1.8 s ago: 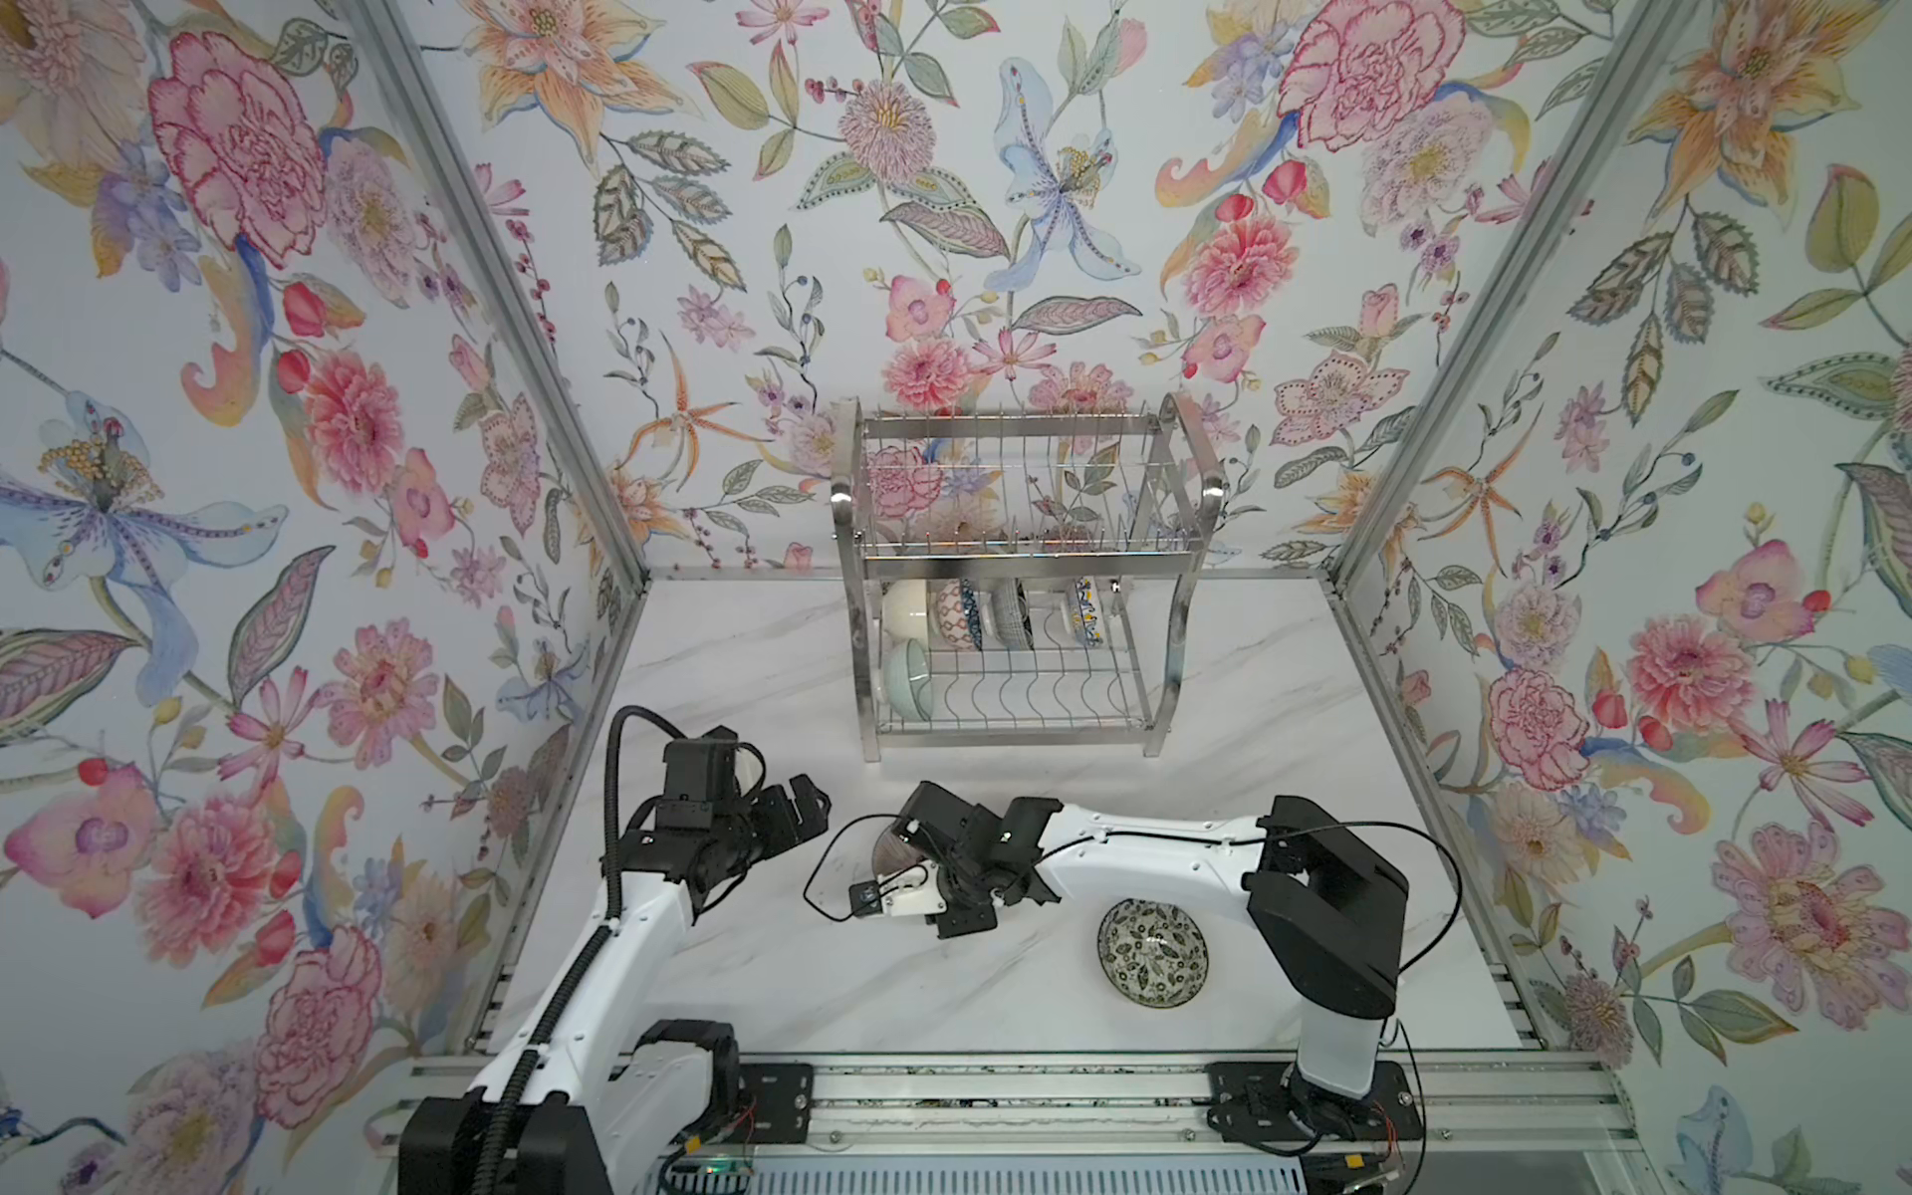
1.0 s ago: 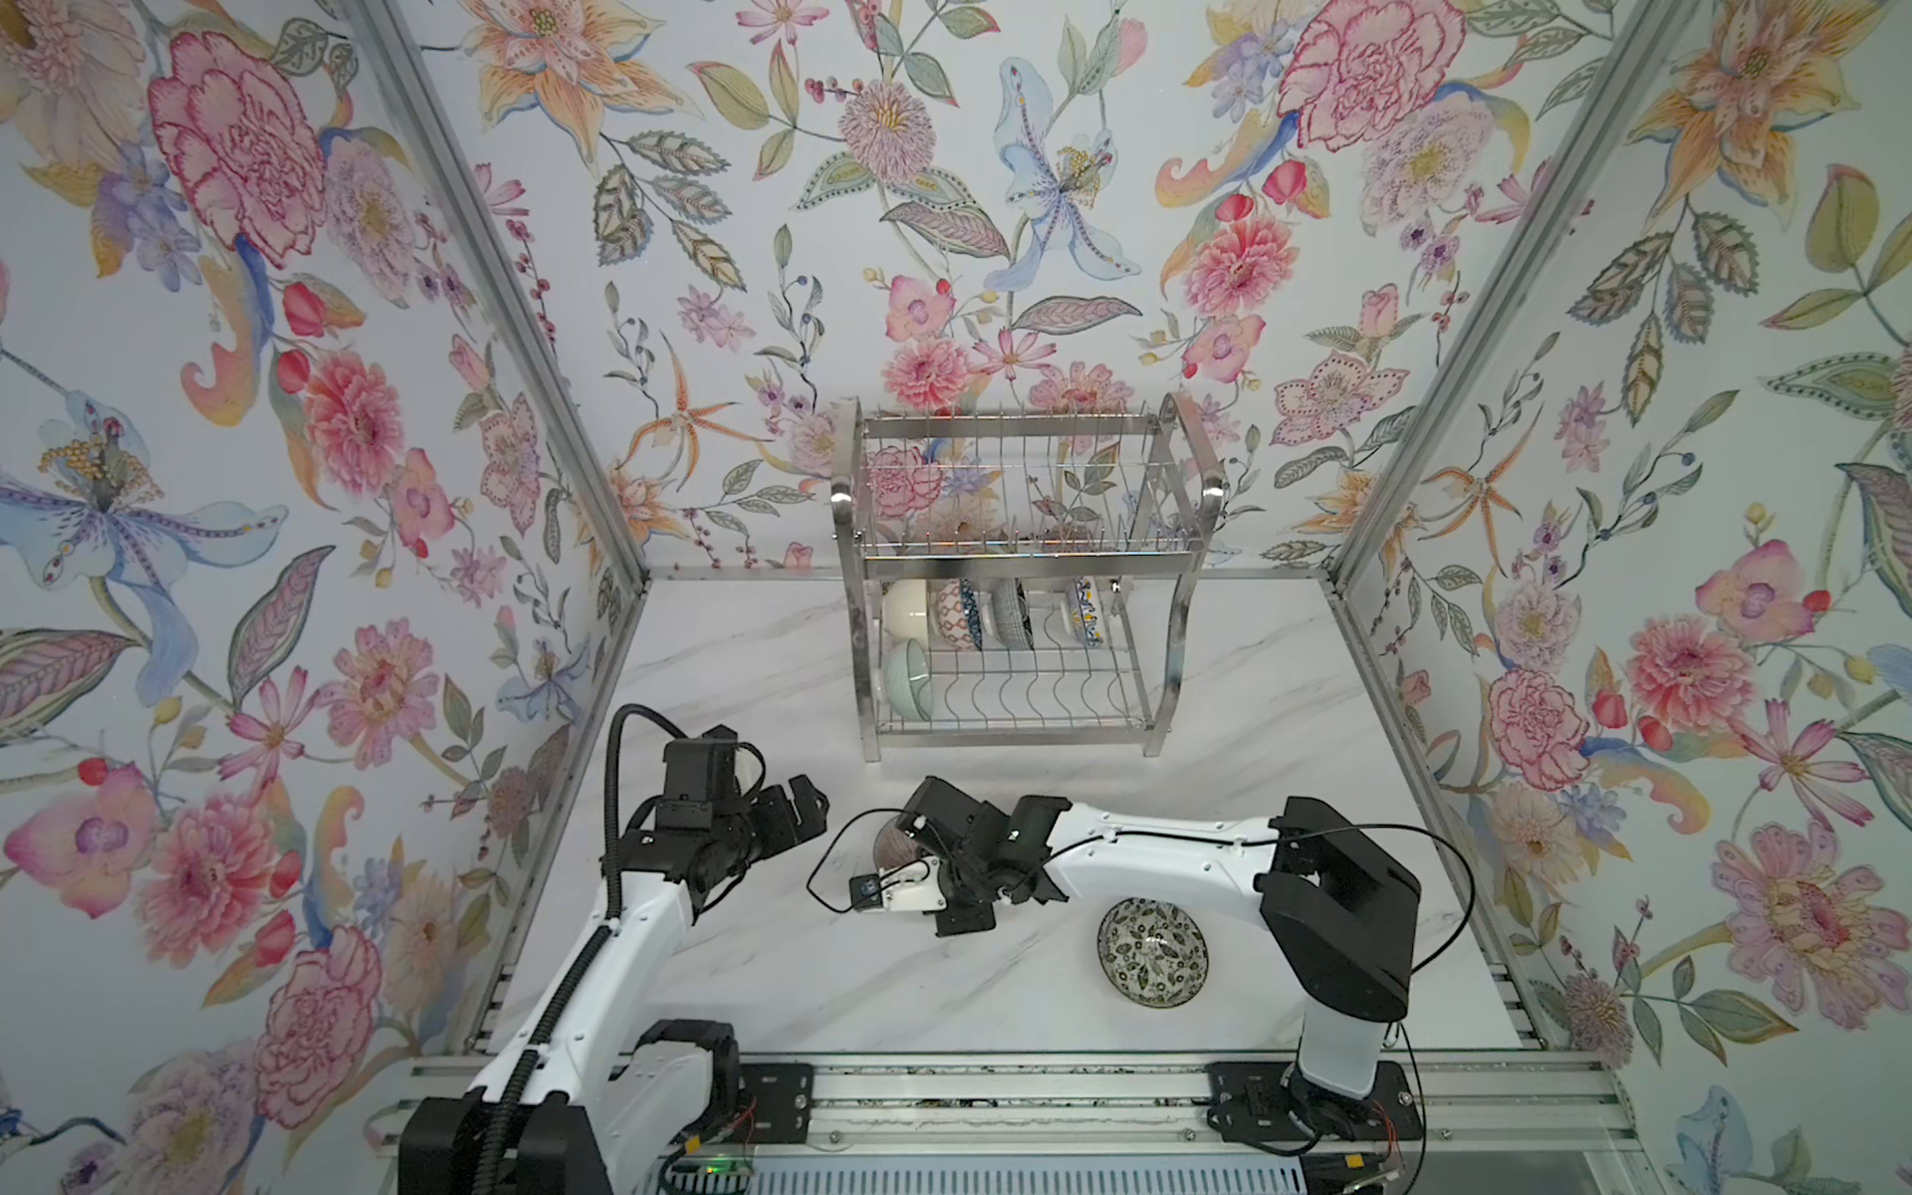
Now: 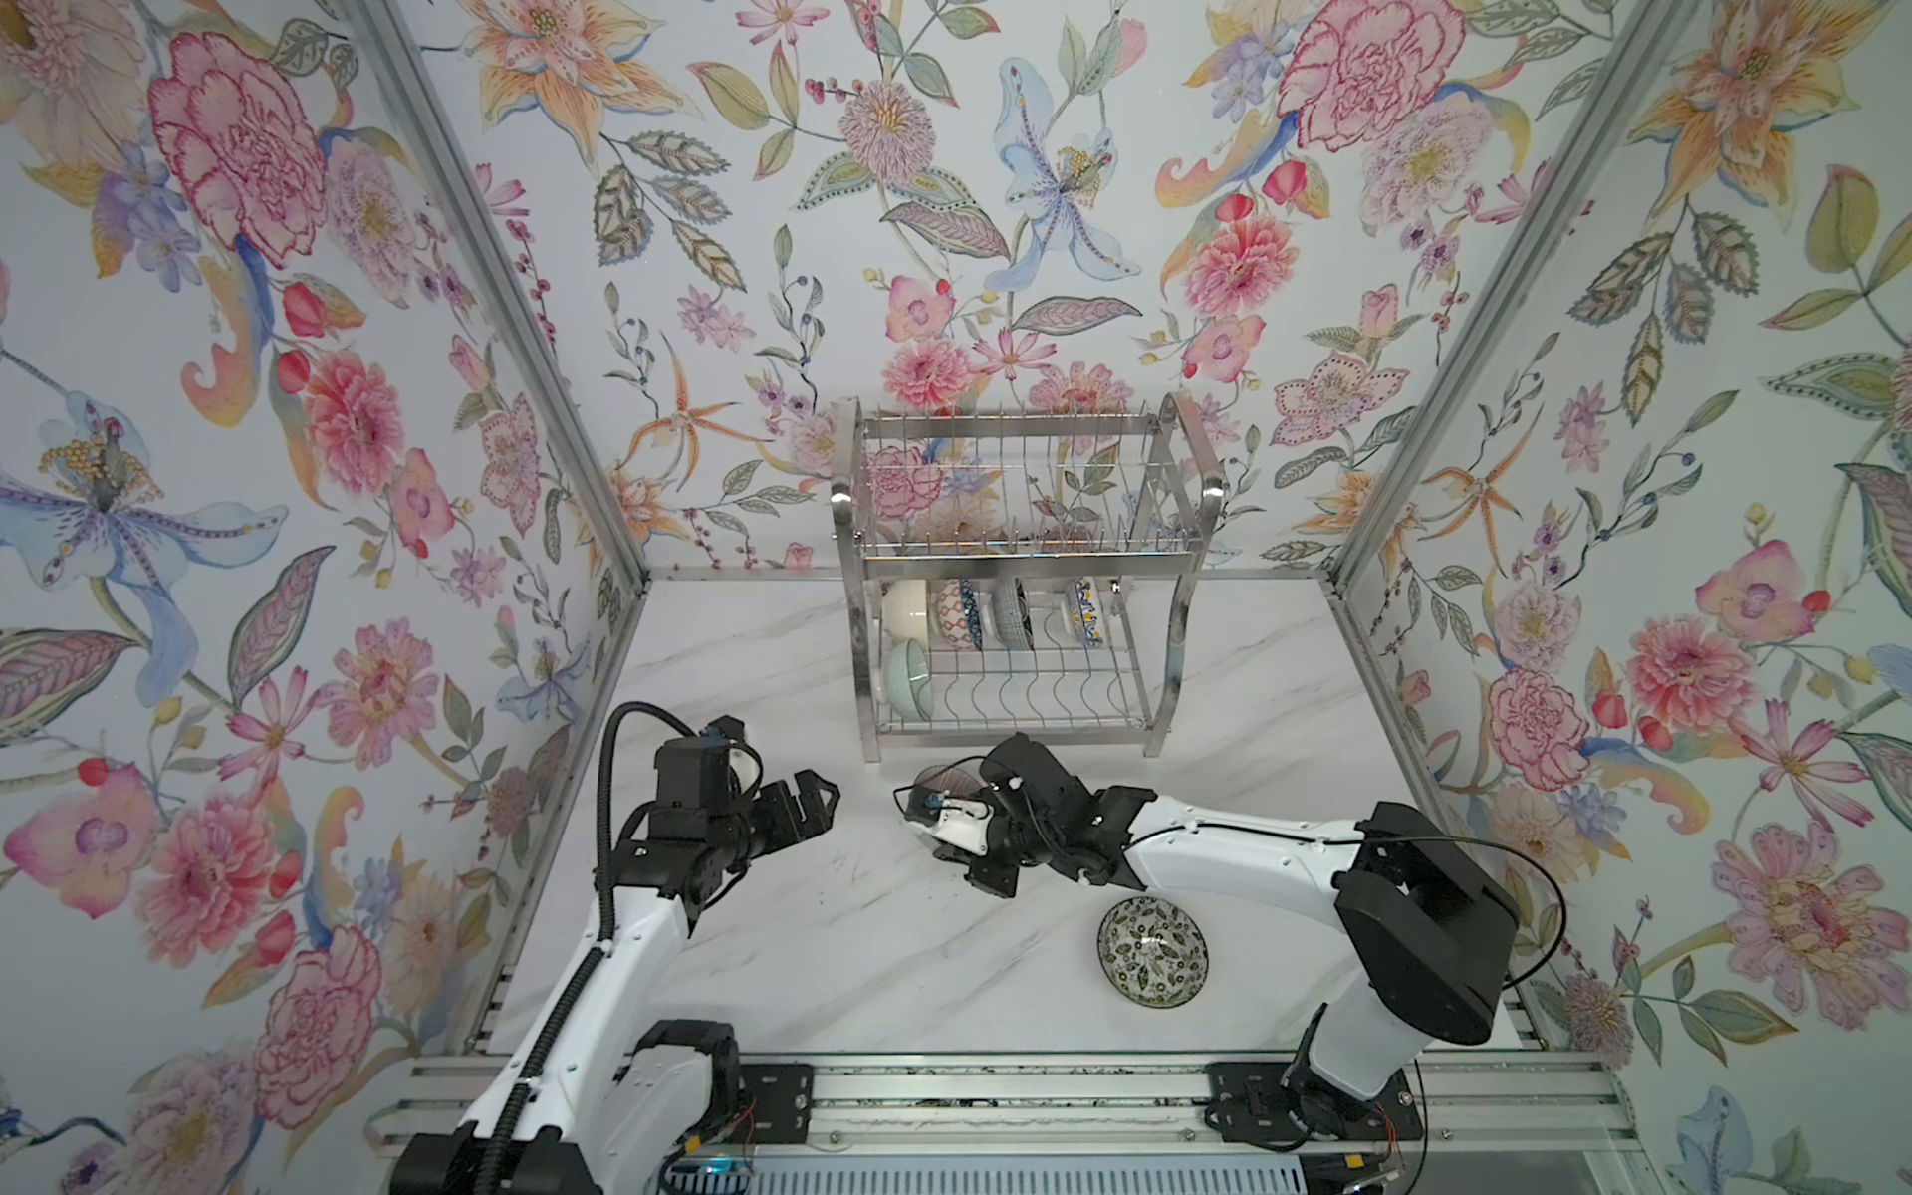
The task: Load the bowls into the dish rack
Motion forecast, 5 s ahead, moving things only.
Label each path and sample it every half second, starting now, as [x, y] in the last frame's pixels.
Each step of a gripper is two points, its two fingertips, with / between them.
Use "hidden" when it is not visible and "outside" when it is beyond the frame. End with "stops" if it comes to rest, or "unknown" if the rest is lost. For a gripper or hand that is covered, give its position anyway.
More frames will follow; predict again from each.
mauve striped bowl: [962, 798] [971, 737] [979, 681] [970, 674] stops
robot's left gripper: [772, 817]/[837, 792] [789, 812]/[851, 794] [804, 803]/[865, 801] [813, 801]/[873, 806] [816, 802]/[877, 808] stops
robot's right gripper: [937, 855]/[938, 850] [943, 786]/[945, 782] [955, 707]/[958, 704] [957, 686]/[961, 685] [951, 669]/[953, 669] [949, 659]/[951, 659] [953, 662]/[954, 663] stops

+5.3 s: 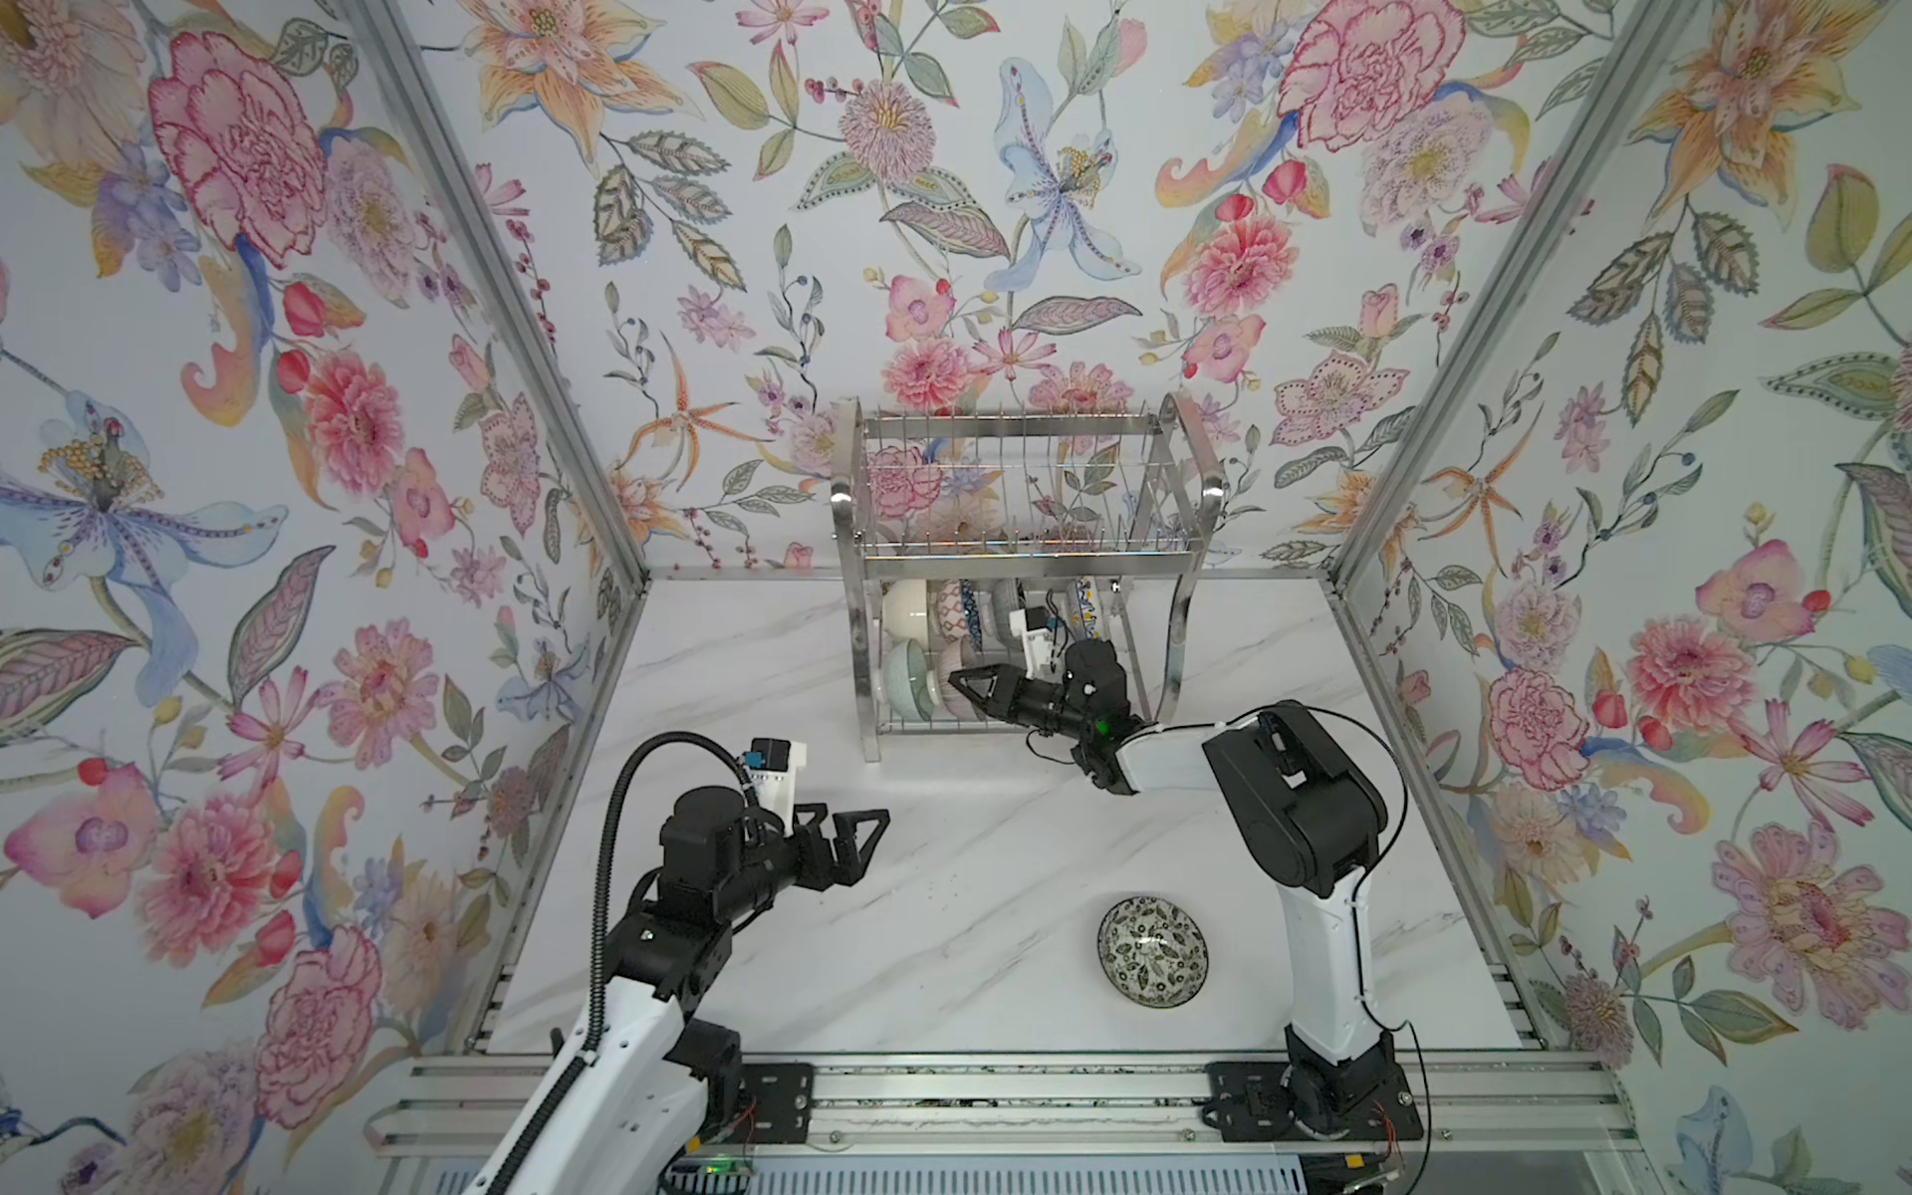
pink bowl with leaf-patterned interior: [1153, 950] [1153, 950] [1153, 950] [1153, 950] [1153, 950] [1153, 950] [1153, 950] [1153, 950] [1150, 949] [1131, 940] [1081, 897]
robot's right gripper: [949, 678]/[955, 680] [941, 671]/[955, 674] [958, 669]/[979, 671] [981, 680]/[1009, 681] [1000, 717]/[1034, 711] [1047, 792]/[1087, 787] [1073, 895]/[1115, 892] [1074, 935]/[1114, 937] [1087, 954]/[1107, 955] [1071, 949]/[1076, 947] [1028, 915]/[1032, 914]

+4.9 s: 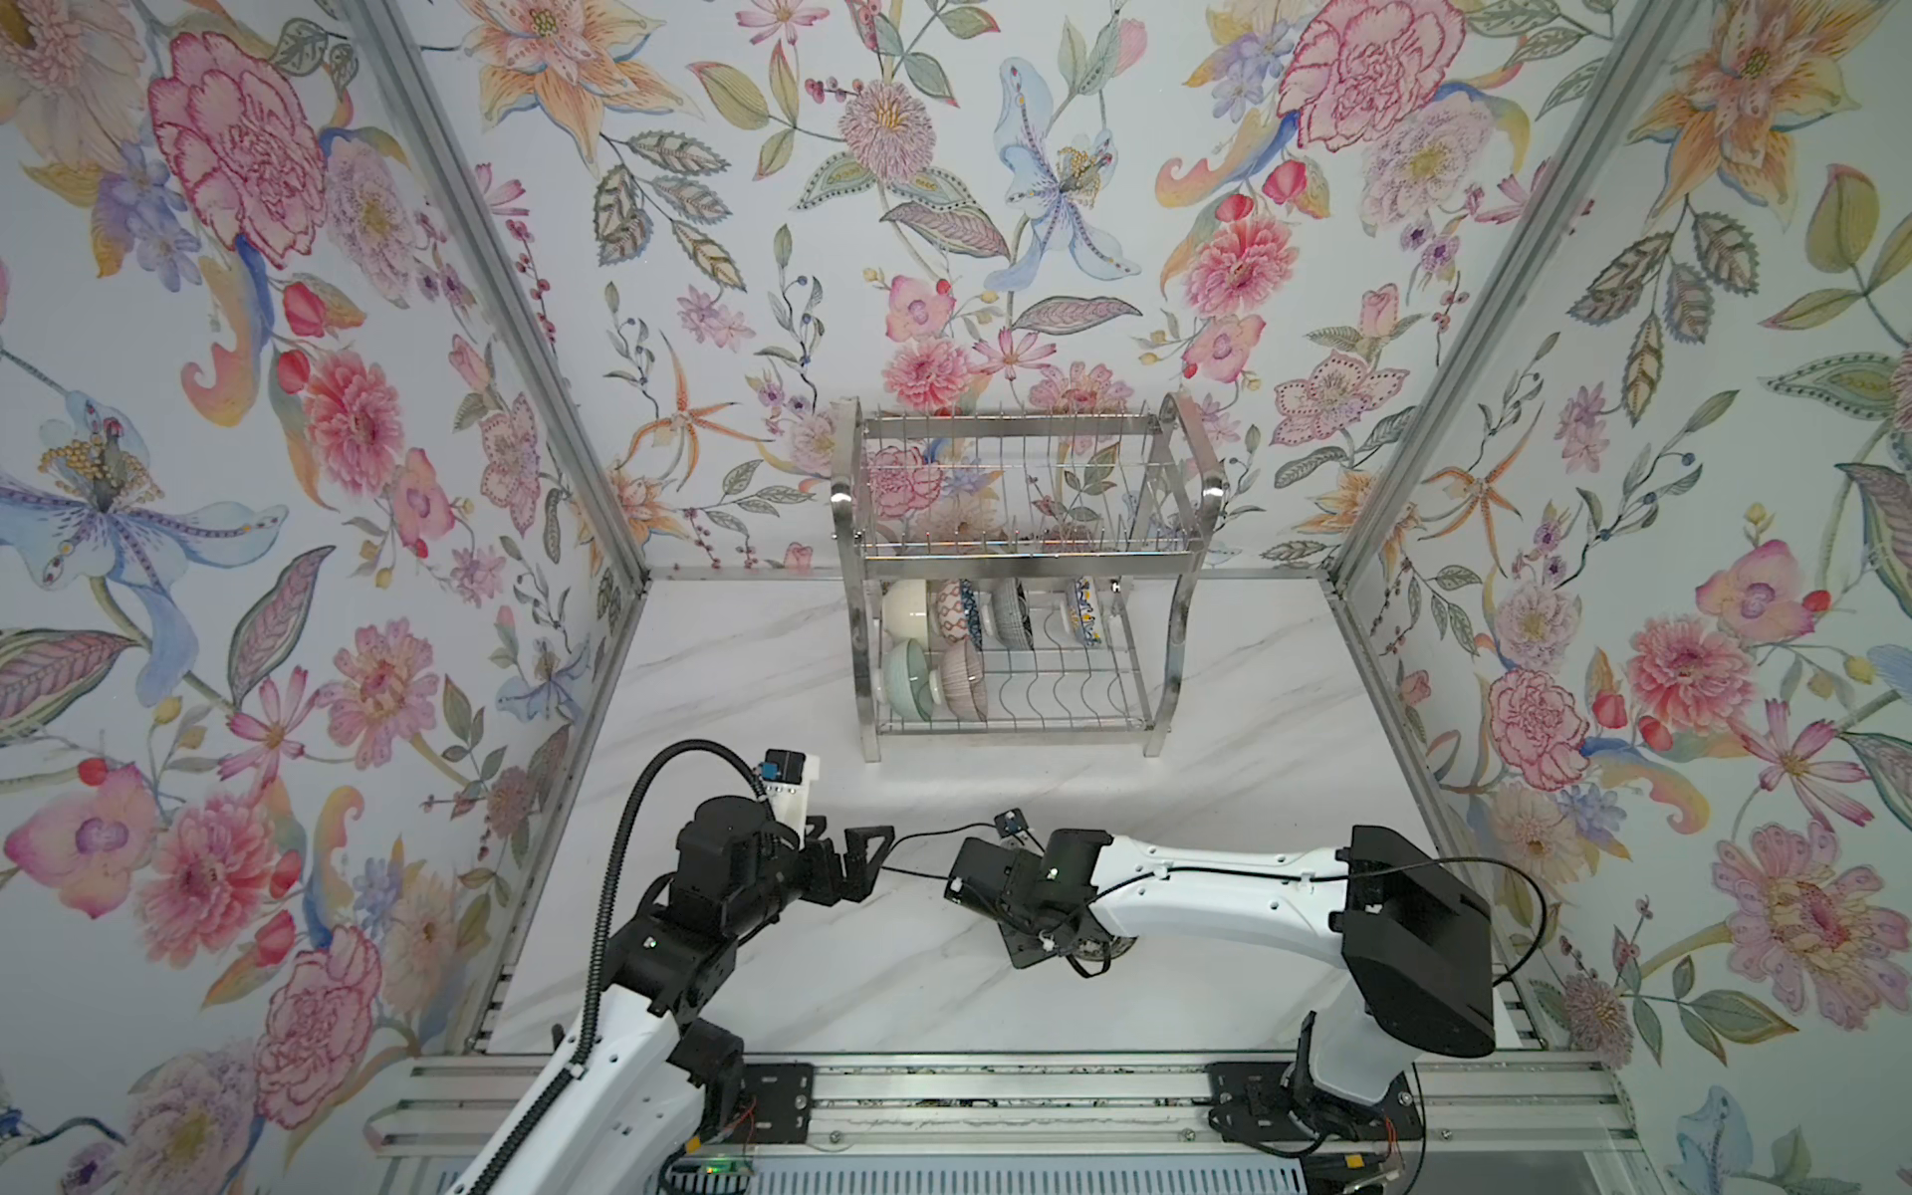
pink bowl with leaf-patterned interior: [1090, 911] [1043, 839] [1041, 766] [1036, 710] [1030, 689] [1020, 678] stops
robot's right gripper: [1042, 926]/[1046, 924] [1001, 851]/[1004, 850] [995, 769]/[998, 768] [991, 714]/[993, 713] [1003, 681]/[1005, 681] [1009, 673]/[1011, 673] stops

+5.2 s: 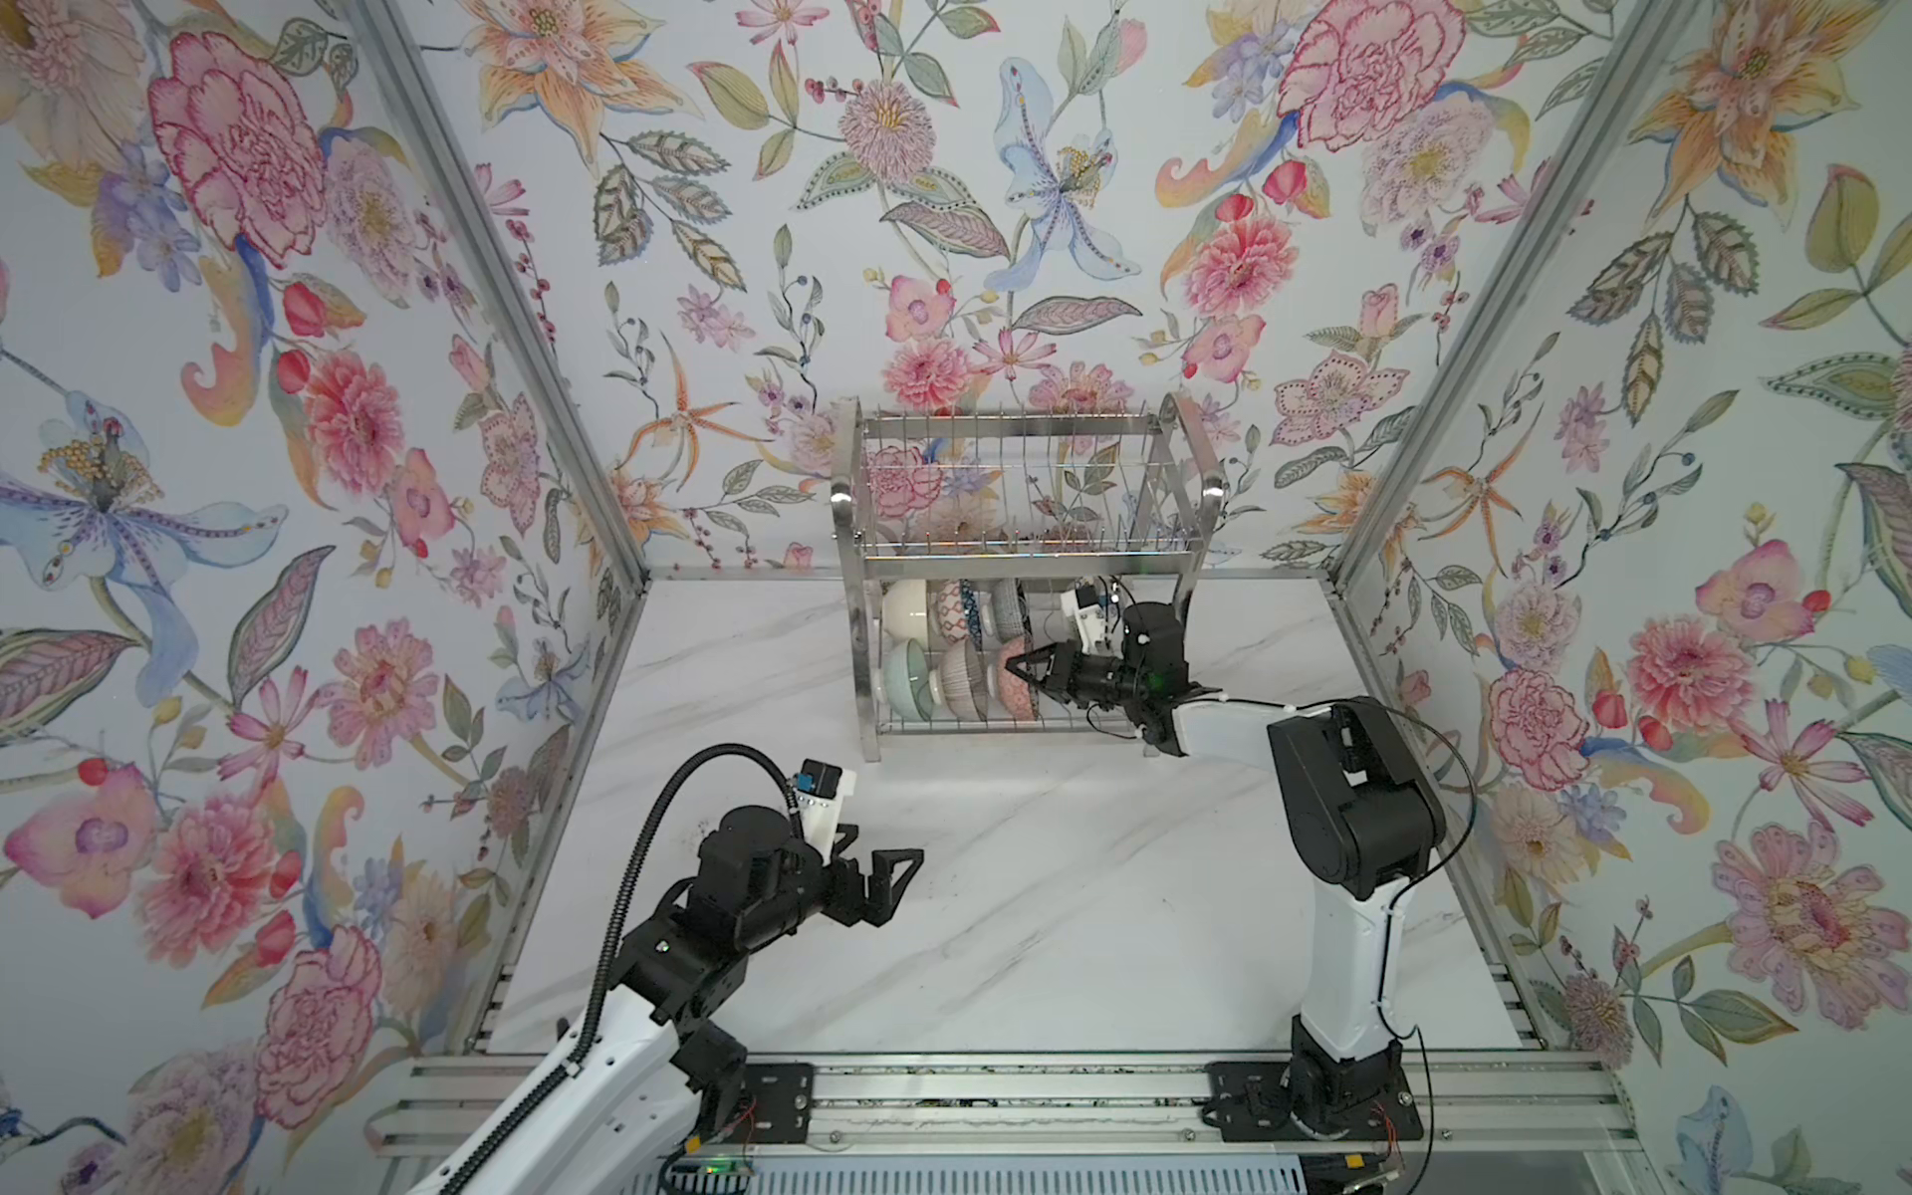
robot's left gripper: [859, 831]/[921, 857] [858, 831]/[921, 856] [857, 829]/[920, 854] [853, 828]/[918, 853] [827, 813]/[898, 834] [768, 785]/[850, 790] [651, 740]/[736, 714] [651, 748]/[730, 723] [664, 750]/[741, 731] [688, 734]/[764, 724] [685, 727]/[763, 717]
robot's right gripper: [1006, 664]/[1009, 666] [1006, 660]/[1014, 665] [1005, 646]/[1023, 654] [1002, 668]/[1035, 675] [1002, 702]/[1056, 695] [1060, 690]/[1127, 673] [1221, 678]/[1301, 691] [1257, 719]/[1334, 741] [1250, 732]/[1326, 751] [1255, 744]/[1331, 763] [1268, 727]/[1342, 749]

